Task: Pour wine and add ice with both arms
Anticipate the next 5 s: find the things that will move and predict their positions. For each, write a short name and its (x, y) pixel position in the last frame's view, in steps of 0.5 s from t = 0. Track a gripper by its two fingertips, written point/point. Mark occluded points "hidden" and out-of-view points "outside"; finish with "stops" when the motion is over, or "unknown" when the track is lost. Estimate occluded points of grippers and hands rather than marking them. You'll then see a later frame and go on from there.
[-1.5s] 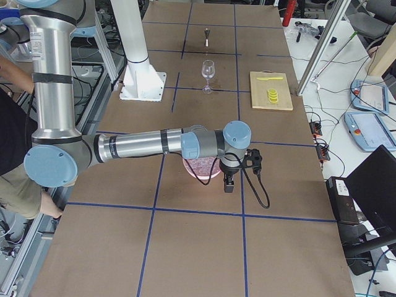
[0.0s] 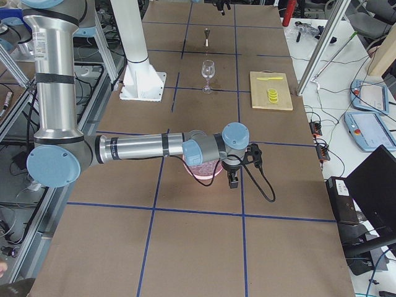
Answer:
robot's left gripper: (227, 11)/(222, 16) (219, 18)/(213, 22) (213, 23)/(207, 27) (207, 27)/(201, 31) (205, 28)/(201, 32) (205, 30)/(201, 35) (206, 30)/(203, 35) (206, 30)/(204, 36) (207, 32)/(205, 38) (207, 35)/(206, 41) (208, 37)/(207, 42)

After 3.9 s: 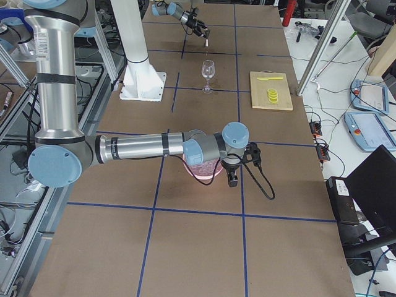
steel jigger: (207, 37) (207, 37) (207, 37) (207, 37) (208, 37) (209, 37) (209, 39) (210, 45) (210, 50) (211, 54) (212, 54)
robot's left gripper: (207, 31)/(205, 38) (207, 35)/(206, 41) (208, 37)/(207, 41) (207, 39)/(207, 41) (208, 38)/(208, 39) (208, 36)/(208, 38) (211, 41)/(210, 42) (212, 48)/(211, 50) (213, 55)/(211, 57) (212, 60)/(210, 62) (212, 60)/(210, 62)
robot's right gripper: (226, 163)/(230, 182) (226, 163)/(230, 183) (226, 163)/(230, 182) (226, 163)/(230, 182) (226, 162)/(231, 181) (227, 161)/(232, 180) (228, 161)/(232, 180) (228, 160)/(233, 179) (229, 156)/(234, 175) stops

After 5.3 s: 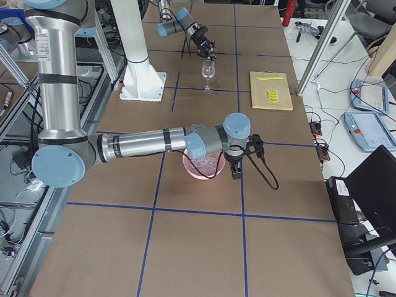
robot's left gripper: (214, 59)/(212, 61) (216, 58)/(213, 60) (216, 57)/(213, 59) (217, 58)/(214, 60) (217, 57)/(214, 59) (217, 57)/(214, 59) (217, 57)/(215, 58) (220, 54)/(218, 55) stops

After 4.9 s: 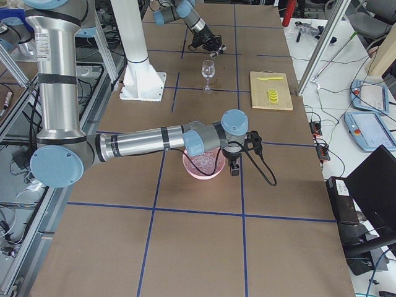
steel jigger: (218, 52) (219, 49) (219, 47) (219, 44) (215, 41) (212, 38) (209, 37) (207, 38) stops
robot's left gripper: (221, 53)/(218, 54) (223, 50)/(220, 52) (224, 50)/(221, 52) (221, 46)/(219, 49) (219, 35)/(218, 37) (216, 32)/(215, 34) (208, 40)/(207, 42) (207, 42)/(206, 43) (207, 42)/(206, 43) (207, 41)/(205, 44) (205, 39)/(202, 43)
robot's right gripper: (228, 153)/(232, 172) (228, 149)/(232, 167) (226, 137)/(229, 155) (226, 134)/(227, 152) stops

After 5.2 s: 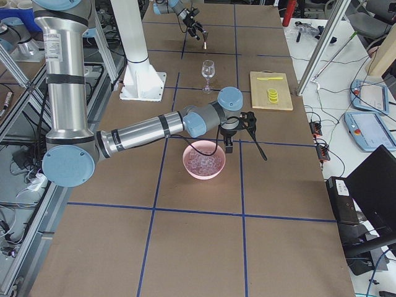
clear ice cube: (202, 168) (202, 168) (202, 168) (202, 168) (202, 168) (202, 168) (203, 167) (208, 152) (218, 121) hidden hidden
robot's left gripper: (203, 36)/(198, 41) (197, 31)/(191, 36) (205, 21)/(198, 26) (219, 13)/(214, 19) (223, 9)/(218, 15) stops
robot's right gripper: (225, 133)/(227, 150) (225, 132)/(226, 150) (222, 139)/(222, 156) (208, 145)/(207, 162) (204, 150)/(201, 166) (206, 154)/(203, 168) (206, 158)/(204, 167) (206, 155)/(206, 159) (221, 123)/(220, 127) (227, 78)/(225, 82) (216, 56)/(215, 59)

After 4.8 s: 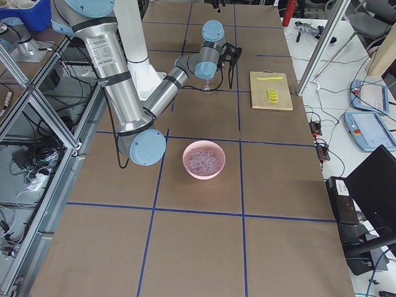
clear ice cube: hidden (205, 59) (205, 59) (204, 61) (204, 61) hidden hidden (208, 74) stops
robot's left gripper: (222, 8)/(218, 14) (222, 8)/(218, 13) (223, 8)/(219, 13) (223, 8)/(219, 13) (222, 8)/(218, 13) (222, 8)/(218, 14) (228, 3)/(224, 10) outside outside/(224, 0) outside/(219, 1) outside/(221, 1)
robot's right gripper: (222, 64)/(220, 67) (213, 52)/(211, 55) (210, 54)/(208, 57) (208, 55)/(206, 59) (213, 54)/(208, 63) (226, 71)/(219, 86) (236, 100)/(232, 117) (244, 135)/(244, 154) (235, 164)/(239, 184) (233, 169)/(237, 189) (227, 172)/(230, 192)

